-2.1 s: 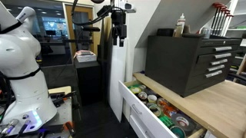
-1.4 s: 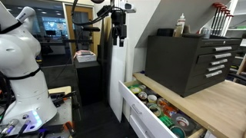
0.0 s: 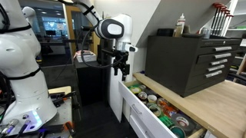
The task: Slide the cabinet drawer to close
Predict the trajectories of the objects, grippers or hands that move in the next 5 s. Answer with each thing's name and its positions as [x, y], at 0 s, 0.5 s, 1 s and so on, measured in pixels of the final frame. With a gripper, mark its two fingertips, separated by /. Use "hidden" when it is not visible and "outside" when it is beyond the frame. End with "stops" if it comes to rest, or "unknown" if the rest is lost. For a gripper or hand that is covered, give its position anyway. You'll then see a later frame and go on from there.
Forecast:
white cabinet drawer: [156, 112] [156, 112] [156, 112] [156, 112] [156, 112] [156, 112] [156, 112] [156, 112] [156, 112] [160, 112] [163, 113]
gripper: [124, 80]/[117, 75] [124, 81]/[116, 77] [126, 88]/[119, 82] [128, 100]/[122, 94] [132, 105]/[126, 99] [134, 107]/[128, 100] [138, 109]/[132, 102] [139, 111]/[133, 104] [142, 111]/[136, 105] [145, 111]/[138, 105] [150, 109]/[143, 103]

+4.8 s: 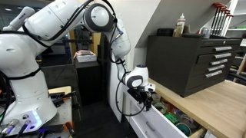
white cabinet drawer: [162, 113] [165, 113] [167, 113] [168, 113] [168, 113] [168, 113] [168, 113] [169, 113] [170, 113] stops
gripper: [148, 110]/[141, 104] [154, 106]/[147, 101] [159, 102]/[152, 97] [153, 100]/[146, 95] [147, 96]/[140, 91] [148, 100]/[141, 95] [151, 103]/[144, 98] [155, 103]/[147, 98] [157, 104]/[150, 99] [159, 104]/[151, 99] [160, 102]/[152, 98]

